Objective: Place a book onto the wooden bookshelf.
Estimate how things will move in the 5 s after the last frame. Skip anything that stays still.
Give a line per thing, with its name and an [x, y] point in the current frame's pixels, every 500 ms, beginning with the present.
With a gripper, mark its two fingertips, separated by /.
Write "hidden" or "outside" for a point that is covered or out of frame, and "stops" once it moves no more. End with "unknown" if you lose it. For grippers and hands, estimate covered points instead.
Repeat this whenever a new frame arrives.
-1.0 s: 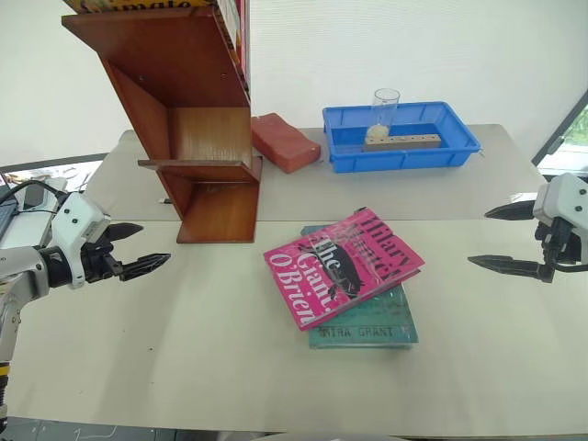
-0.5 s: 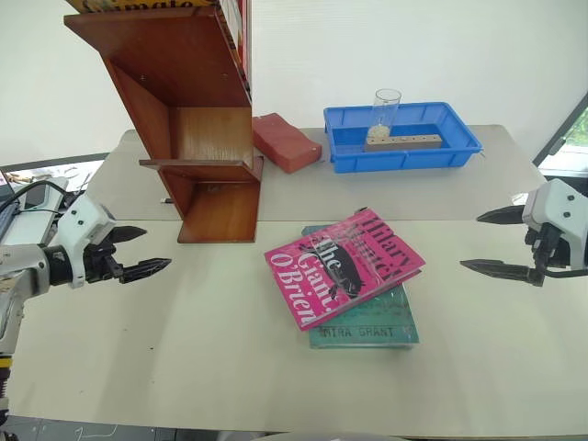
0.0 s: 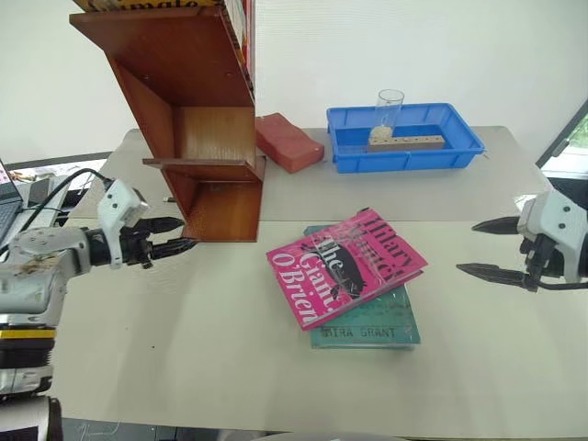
pink hardcover book: [343, 266] [344, 270] [345, 275] [343, 279] [341, 282] [328, 279] [325, 258] [330, 171] [283, 115] [220, 139] [212, 144]
left gripper: [185, 222]/[198, 241] [231, 245]/[235, 252] [269, 273]/[269, 277] [286, 282]/[284, 286] [296, 274]/[292, 280] [311, 269]/[305, 275] [312, 248]/[308, 257] [307, 170]/[304, 181] [269, 108]/[268, 120] [220, 128]/[222, 149] [194, 122]/[201, 167]
right gripper: [471, 228]/[456, 266] [440, 250]/[433, 268] [409, 261]/[408, 268] [404, 258]/[404, 261] [409, 254]/[409, 257] [382, 261]/[382, 264] [386, 258]/[386, 260] [434, 216]/[434, 219] [420, 174]/[420, 177] [401, 156]/[401, 159] [403, 152]/[403, 156]

